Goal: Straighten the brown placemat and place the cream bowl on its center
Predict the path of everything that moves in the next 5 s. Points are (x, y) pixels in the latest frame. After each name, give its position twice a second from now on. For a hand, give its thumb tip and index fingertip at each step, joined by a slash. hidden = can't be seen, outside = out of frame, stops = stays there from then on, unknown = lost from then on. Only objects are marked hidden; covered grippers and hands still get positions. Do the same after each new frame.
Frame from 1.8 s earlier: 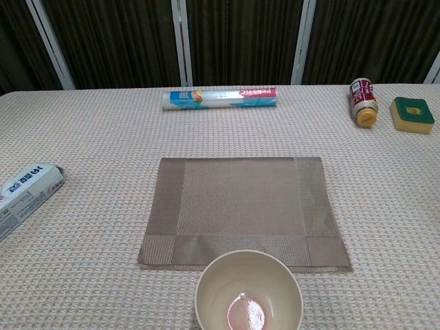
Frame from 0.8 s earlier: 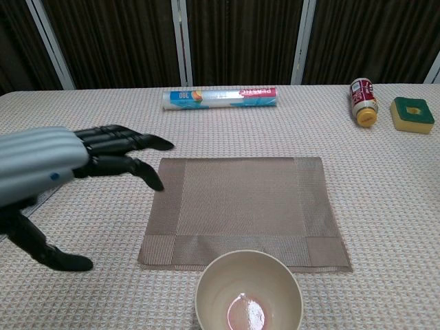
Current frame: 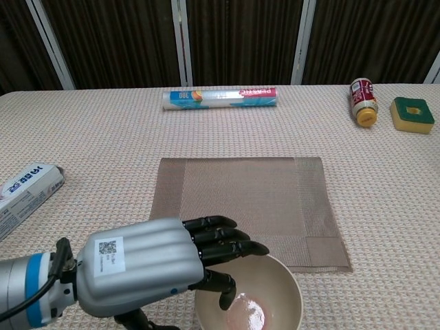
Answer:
cream bowl: (249, 301) (249, 270) (184, 134) (69, 87) (19, 108) (0, 133) (0, 145) stops
left robot hand: (178, 329)/(224, 307) (205, 298)/(210, 290) (156, 169)/(156, 160) (56, 114)/(54, 102) outside outside outside (65, 198)/(86, 166) (112, 256)/(130, 233) (132, 264)/(149, 244) (137, 266)/(153, 245)

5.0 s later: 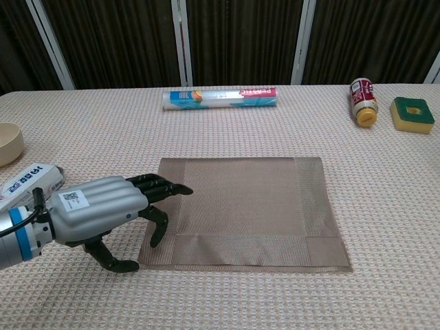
brown placemat: (243, 213) (246, 211) (248, 210) (249, 208) (250, 208) (251, 207) (251, 192) (237, 183) (227, 192) stops
left robot hand: (137, 266)/(153, 245) (144, 263)/(159, 243) (153, 257)/(163, 244) (158, 251)/(164, 245) (161, 243)/(163, 240) (174, 202)/(176, 198) (185, 124)/(189, 119) (153, 90)/(157, 86) (106, 107)/(96, 60) (56, 98)/(47, 41) outside

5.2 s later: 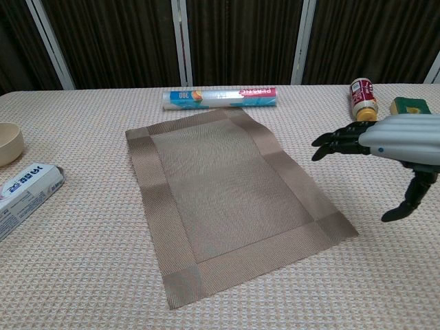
brown placemat: (226, 195) (226, 195) (226, 195) (225, 195) (224, 195) (243, 204) (293, 214) (333, 187) (322, 182) stops
left robot hand: outside outside outside outside outside outside outside outside outside (60, 174)/(97, 110) (144, 187)/(170, 151)
right robot hand: (384, 219)/(313, 159) (357, 237)/(298, 189) (359, 243)/(302, 198) (342, 236)/(292, 194) (331, 225)/(296, 195) (353, 226)/(346, 220) (415, 215)/(403, 208) (439, 135)/(420, 120) (437, 112)/(366, 69) outside outside

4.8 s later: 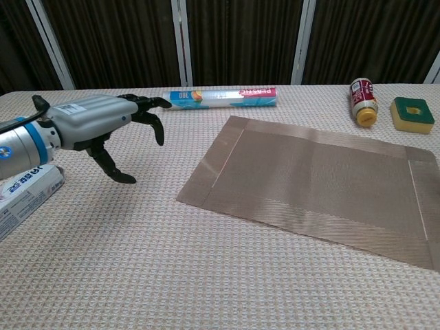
brown placemat: (322, 182) (322, 182) (322, 182) (322, 182) (322, 182) (317, 186) (290, 197) (254, 210) (243, 214) (239, 215) (239, 215)
left robot hand: (134, 181)/(161, 144) (165, 199)/(188, 166) (178, 203)/(200, 172) (188, 193)/(206, 171) (199, 182)/(210, 170) (199, 177)/(204, 171) (164, 192)/(170, 187) (120, 226)/(125, 223) (91, 248)/(120, 229) (60, 222)/(112, 159) (17, 151)/(38, 103)

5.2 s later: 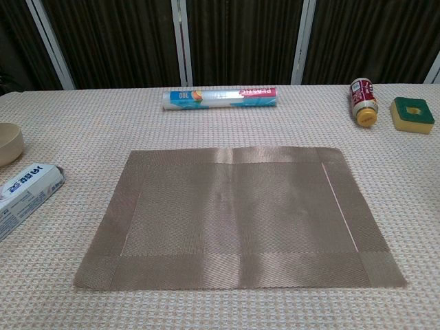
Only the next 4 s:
cream bowl: (0, 146) (0, 146) (0, 146) (0, 129) (90, 120) (214, 169) (223, 188) (226, 197) (226, 197)
left robot hand: (0, 124)/(3, 93) outside outside outside (92, 144)/(91, 133) (192, 195)/(192, 184) (201, 214)/(202, 204) (168, 204)/(217, 131) outside

